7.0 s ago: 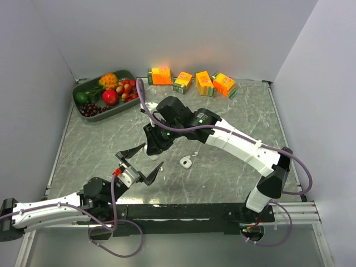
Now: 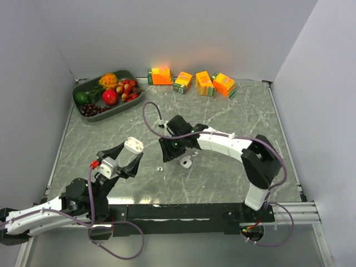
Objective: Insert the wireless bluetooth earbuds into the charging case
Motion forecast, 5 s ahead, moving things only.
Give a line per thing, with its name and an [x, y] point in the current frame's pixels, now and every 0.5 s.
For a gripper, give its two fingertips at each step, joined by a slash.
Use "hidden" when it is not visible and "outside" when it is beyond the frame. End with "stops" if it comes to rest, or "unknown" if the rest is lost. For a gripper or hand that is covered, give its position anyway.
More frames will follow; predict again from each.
small white earbud: [160, 169] [160, 169] [160, 169] hidden hidden hidden [161, 164] [155, 161] [155, 161] [155, 161] [158, 158]
robot's right gripper: [164, 161]/[170, 158] [164, 165]/[170, 160] [160, 165]/[167, 160] [156, 170]/[164, 165] [157, 171]/[163, 167] [159, 170]/[162, 168] [168, 155]/[168, 155] [163, 156]/[169, 155] [151, 158]/[158, 155] [154, 159]/[159, 157] [155, 159]/[156, 159]

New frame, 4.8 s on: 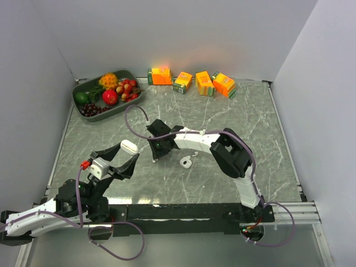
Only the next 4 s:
small white earbud: [155, 161] [164, 154] [172, 148] [180, 143] [181, 142] [183, 141] [185, 140] stops
robot's right gripper: [154, 159]/[156, 158] [161, 159]/[161, 159] [179, 141]/[179, 141] [182, 142]/[182, 142] [178, 127]/[178, 127] [188, 132]/[188, 132] [188, 138]/[190, 139] [189, 139]/[195, 141] [196, 139]/[196, 139]

